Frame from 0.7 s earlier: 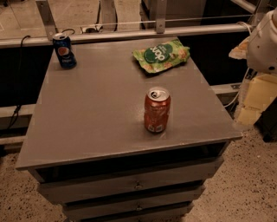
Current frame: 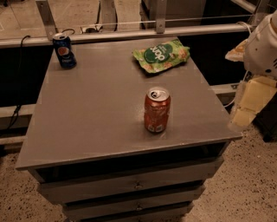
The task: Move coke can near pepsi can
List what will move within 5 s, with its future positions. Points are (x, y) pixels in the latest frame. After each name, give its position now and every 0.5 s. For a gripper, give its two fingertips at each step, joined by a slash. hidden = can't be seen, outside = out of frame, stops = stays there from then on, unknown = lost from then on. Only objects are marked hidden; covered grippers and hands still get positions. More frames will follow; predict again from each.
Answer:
red coke can: (157, 110) (157, 110) (157, 110) (157, 110) (160, 104) (165, 96) (166, 92) (160, 90) (144, 89) (119, 81) (99, 72)
robot gripper: (234, 128)/(226, 57) (205, 132)/(203, 72) (179, 134)/(181, 82) (154, 135)/(162, 91) (148, 126)/(157, 90) (151, 111)/(160, 85) (151, 105)/(160, 82) (146, 103)/(155, 80) (130, 101)/(138, 79) (105, 92)/(114, 72) (85, 80)/(94, 65)

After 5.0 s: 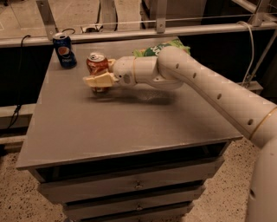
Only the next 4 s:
red coke can: (99, 72) (82, 59) (78, 54) (80, 53) (82, 53) (84, 54) stops
robot gripper: (85, 80)/(94, 65) (69, 67)/(78, 52) (65, 62)/(74, 47) (67, 60)/(76, 46) (69, 60)/(78, 46) (70, 64)/(82, 44) (80, 64)/(95, 39) (94, 61)/(112, 33) (108, 59)/(129, 26)

